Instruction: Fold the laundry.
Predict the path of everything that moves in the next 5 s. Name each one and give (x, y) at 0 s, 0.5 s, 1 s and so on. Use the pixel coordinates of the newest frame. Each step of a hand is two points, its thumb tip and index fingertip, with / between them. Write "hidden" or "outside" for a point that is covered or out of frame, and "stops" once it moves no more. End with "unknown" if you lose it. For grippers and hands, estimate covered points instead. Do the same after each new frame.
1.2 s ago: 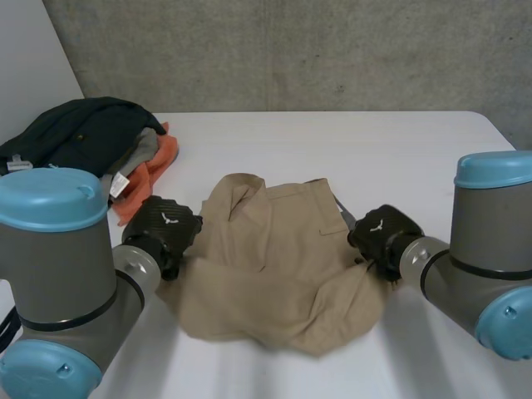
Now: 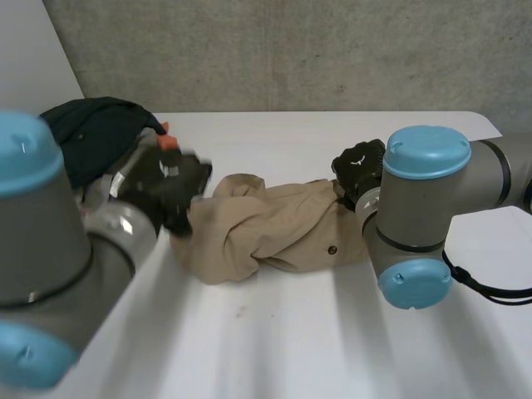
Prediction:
tan shorts: (274, 230) (274, 229) (284, 220) (281, 239) (299, 79) (283, 170) (288, 246) (283, 271) stops
left robot hand: (185, 234)/(206, 183) (207, 276)/(225, 234) (201, 205)/(214, 176) (165, 203)/(179, 182) outside (190, 195)/(199, 175) (170, 296)/(195, 271) (192, 233)/(248, 176) (236, 197)/(274, 162) (242, 189)/(265, 168) (239, 190)/(252, 173)
right robot hand: (345, 202)/(338, 180) (343, 223)/(331, 201) (362, 200)/(353, 175) (421, 207)/(394, 186) outside (358, 195)/(345, 173) (381, 290)/(362, 276) (387, 308)/(367, 292) (380, 309)/(360, 294) (382, 306)/(363, 290) (383, 300)/(364, 282)

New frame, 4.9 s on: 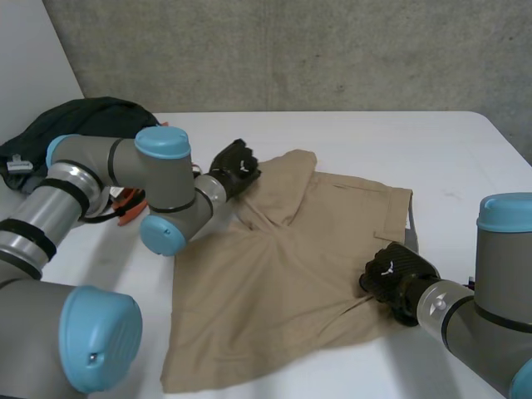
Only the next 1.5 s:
tan shorts: (283, 271) (282, 266) (281, 260) (281, 248)
left robot hand: (246, 183)/(257, 173) (210, 217)/(231, 176) (182, 265)/(209, 202) (186, 345)/(205, 300)
right robot hand: (384, 303)/(365, 287) (377, 284)/(358, 265) (371, 263)/(354, 241) (371, 235)/(362, 213)

